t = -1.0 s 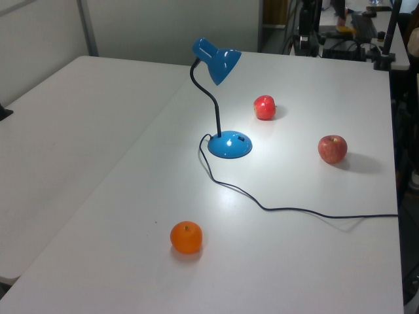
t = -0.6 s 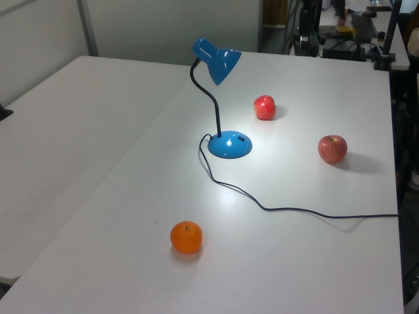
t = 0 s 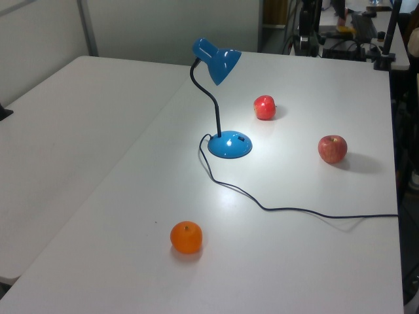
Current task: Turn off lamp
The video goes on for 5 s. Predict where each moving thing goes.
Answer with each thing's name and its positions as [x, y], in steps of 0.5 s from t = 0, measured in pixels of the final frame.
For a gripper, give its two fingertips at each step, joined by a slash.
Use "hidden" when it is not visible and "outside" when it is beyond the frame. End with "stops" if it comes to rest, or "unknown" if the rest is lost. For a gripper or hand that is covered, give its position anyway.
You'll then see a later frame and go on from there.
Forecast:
gripper: [309, 35]/[305, 48] [307, 45]/[306, 47] [300, 56]/[300, 56] [289, 84]/[289, 84] [272, 111]/[272, 111] [259, 122]/[259, 122] [249, 136]/[249, 136] [245, 137]/[245, 137] [244, 140]/[244, 140] [244, 139]/[244, 140] [251, 145]/[251, 145]

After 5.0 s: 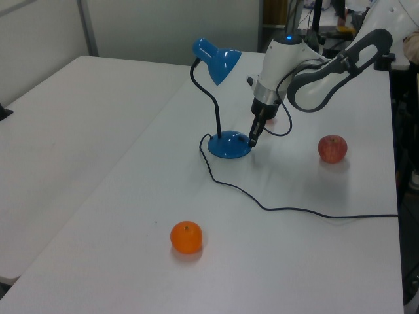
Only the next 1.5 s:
gripper: [251, 145]/[251, 145] [265, 138]/[265, 138] [284, 89]/[283, 89] [299, 53]/[298, 57]

